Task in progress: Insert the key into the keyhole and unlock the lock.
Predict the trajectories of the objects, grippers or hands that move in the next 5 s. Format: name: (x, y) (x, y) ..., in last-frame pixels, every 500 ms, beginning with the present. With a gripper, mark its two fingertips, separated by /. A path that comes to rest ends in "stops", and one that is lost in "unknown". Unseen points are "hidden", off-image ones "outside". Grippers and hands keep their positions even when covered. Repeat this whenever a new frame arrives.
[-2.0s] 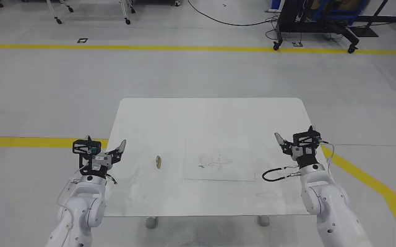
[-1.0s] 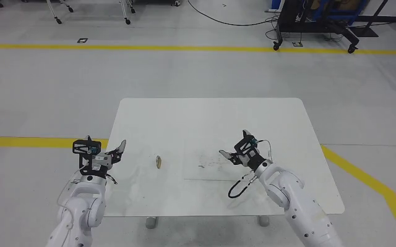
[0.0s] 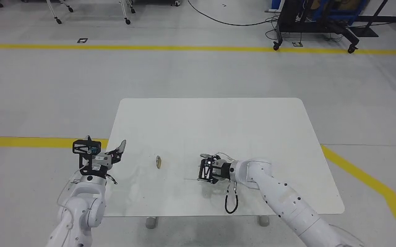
small silver key: (202, 166) hidden hidden (200, 165) (200, 163) (201, 160) (203, 155) (202, 152) (209, 143) (204, 146) (197, 142)
robot's left gripper: (90, 137)/(129, 142) (90, 137)/(129, 142) (90, 137)/(129, 142) (95, 134)/(135, 141) (152, 129)/(181, 153) (169, 133)/(189, 160) (155, 124)/(183, 147) (142, 120)/(173, 140) (154, 125)/(151, 118) (164, 129)/(159, 124) (182, 144)/(181, 148)
robot's right gripper: (198, 182)/(203, 154) (197, 166)/(198, 165) (197, 164)/(197, 164) (197, 164)/(197, 164) (196, 162)/(196, 161) (198, 160)/(198, 159) (200, 155)/(200, 154) (199, 155)/(199, 155) (212, 138)/(212, 138) (208, 140)/(208, 140) (200, 135)/(200, 135)

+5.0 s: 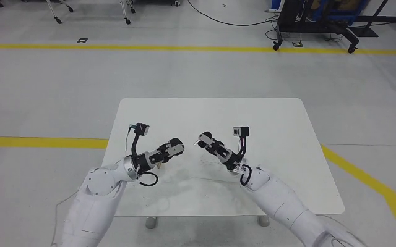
small silver key: (197, 142) (192, 146) (191, 148) (189, 143) (188, 146) (184, 143) (179, 136) (183, 154) (185, 163) (190, 160) (202, 147)
robot's left gripper: (182, 144)/(181, 148) (188, 148)/(189, 150) (191, 151)/(191, 151) (187, 143)/(187, 143) (186, 142)/(187, 142) (187, 143)/(187, 143) (177, 133)/(177, 133) (180, 152)/(181, 152) (185, 161)/(185, 161) (185, 162)/(185, 162) (176, 148)/(180, 150)
robot's right gripper: (200, 135)/(200, 135) (194, 138)/(194, 138) (192, 140)/(192, 140) (191, 142)/(191, 142) (191, 143)/(191, 143) (189, 144)/(189, 144) (193, 146)/(188, 145) (194, 161)/(189, 157) (186, 165)/(184, 164) (184, 165)/(184, 165) (189, 160)/(189, 160)

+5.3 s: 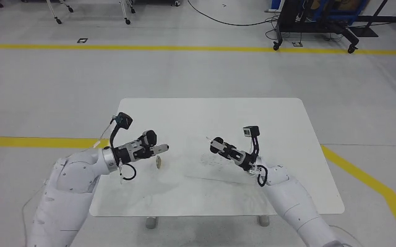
small silver key: (210, 140) (209, 140) (209, 140) (209, 140) (209, 140) (209, 140) (209, 140) (209, 140) (207, 139) (197, 134) (193, 134)
brass padlock: (158, 162) (158, 162) (158, 162) (159, 161) (160, 161) (161, 162) (162, 164) (164, 157) (167, 141) (172, 138) (174, 136)
robot's left gripper: (156, 136)/(168, 149) (146, 149)/(169, 170) (151, 155)/(169, 167) (156, 158)/(165, 163) (160, 161)/(161, 161) (157, 158)/(166, 163) (158, 157)/(167, 163) (163, 160)/(164, 160) (165, 137)/(166, 137) (174, 130)/(174, 130) (175, 132)/(175, 132)
robot's right gripper: (210, 142)/(210, 142) (210, 142)/(210, 142) (210, 142)/(210, 142) (210, 142)/(210, 142) (210, 142)/(210, 142) (210, 142)/(210, 142) (210, 142)/(210, 142) (210, 142)/(210, 142) (210, 142)/(210, 142) (196, 135)/(196, 135) (192, 137)/(192, 137)

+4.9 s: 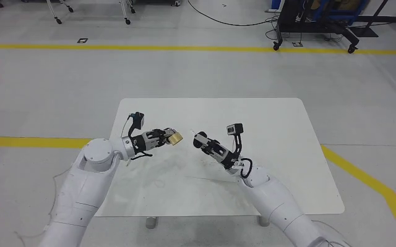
small silver key: (194, 133) (189, 138) (188, 144) (186, 149) (186, 154) (186, 157) hidden hidden hidden hidden hidden
brass padlock: (174, 137) (170, 134) (172, 139) (173, 143) (175, 150) (177, 156) stops
robot's left gripper: (176, 131)/(176, 131) (172, 130)/(172, 129) (174, 138)/(174, 138) (174, 141)/(174, 141) (178, 147)/(178, 147) (180, 154)/(180, 153) stops
robot's right gripper: (195, 135)/(195, 135) (190, 141)/(190, 141) (185, 145)/(185, 145) (186, 153)/(187, 152) (191, 152)/(191, 151) (187, 160)/(187, 159) (187, 161)/(187, 160) (186, 159)/(186, 159) (186, 159)/(186, 158) (184, 157)/(184, 156) (185, 154)/(185, 154)

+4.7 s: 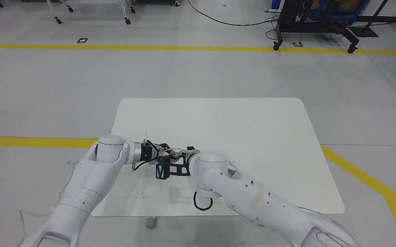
robot's right gripper: (184, 155)/(184, 155) (186, 154)/(186, 154) (184, 155)/(184, 154) (185, 160)/(186, 149) (186, 163)/(187, 146) (187, 164)/(190, 144) (192, 160)/(194, 152) (192, 155)/(192, 155) (192, 155)/(192, 155) (190, 155)/(190, 155) (188, 154)/(188, 154)

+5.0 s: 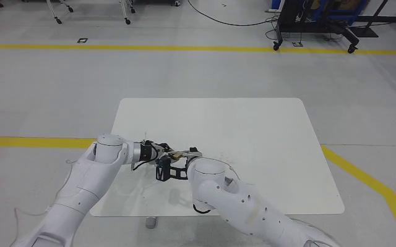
small silver key: hidden hidden (185, 154) (183, 144) (178, 136) (178, 135) (178, 135) (182, 138) (188, 142) (194, 146) (202, 155)
brass padlock: (176, 156) (175, 156) (176, 153) (174, 142) (171, 132) (172, 131) (172, 132) (176, 134) (181, 137) (187, 141) (196, 150)
robot's left gripper: (180, 154)/(180, 154) (181, 154)/(181, 154) (178, 151)/(178, 151) (175, 135)/(175, 134) (172, 126)/(172, 125) (173, 128)/(173, 127) (174, 128)/(173, 128) (173, 126)/(173, 125) (172, 126)/(172, 125) (183, 135)/(183, 134) (202, 149)/(203, 149)
robot's right gripper: (188, 154)/(188, 154) (187, 155)/(187, 154) (184, 165)/(189, 140) (174, 165)/(189, 129) (172, 151)/(185, 127) (178, 140)/(181, 133) (178, 137)/(178, 137) (179, 134)/(179, 134) (181, 133)/(184, 130) (226, 128)/(251, 114) (225, 129)/(250, 114)

